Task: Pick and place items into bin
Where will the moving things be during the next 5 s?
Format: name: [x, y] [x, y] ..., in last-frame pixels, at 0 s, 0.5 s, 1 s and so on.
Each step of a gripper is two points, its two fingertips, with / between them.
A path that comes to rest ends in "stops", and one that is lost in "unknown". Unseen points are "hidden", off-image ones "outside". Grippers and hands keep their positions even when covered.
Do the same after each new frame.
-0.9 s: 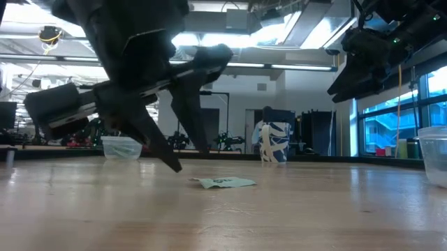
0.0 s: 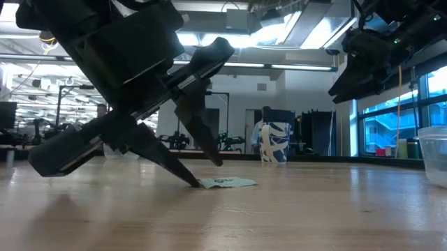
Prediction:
small pale green packet: [225, 183] [226, 183] [221, 165] [181, 94] [134, 87] [125, 109] [124, 132] [123, 143] [124, 149] stops
robot's left gripper: [206, 180]/[185, 198] [194, 191]/[186, 198] [191, 181]/[191, 181] [173, 68]/[173, 68] [124, 67]/[124, 67] [125, 108]/[125, 108] [120, 125]/[120, 125] [117, 130]/[118, 130] [129, 105]/[132, 105] [118, 62]/[120, 59] [114, 55]/[115, 51]
robot's right gripper: [327, 97]/[332, 105] [327, 97]/[332, 105] [328, 98]/[333, 106] [331, 102]/[336, 109] [331, 102]/[336, 109] [331, 102]/[336, 109] [331, 102]/[336, 109] [331, 102]/[336, 109] [331, 95]/[335, 102] [349, 66]/[351, 76] [350, 56]/[351, 68]

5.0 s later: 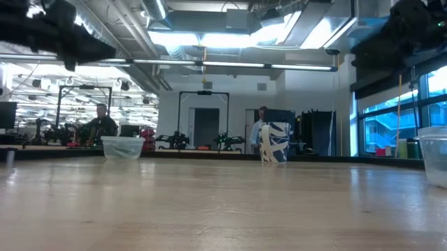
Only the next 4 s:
robot's left gripper: [114, 55]/[115, 51] [122, 77]/[123, 74] [121, 82]/[123, 79] stops
robot's right gripper: [350, 56]/[351, 68] [339, 71]/[339, 82] [337, 79]/[338, 90] stops

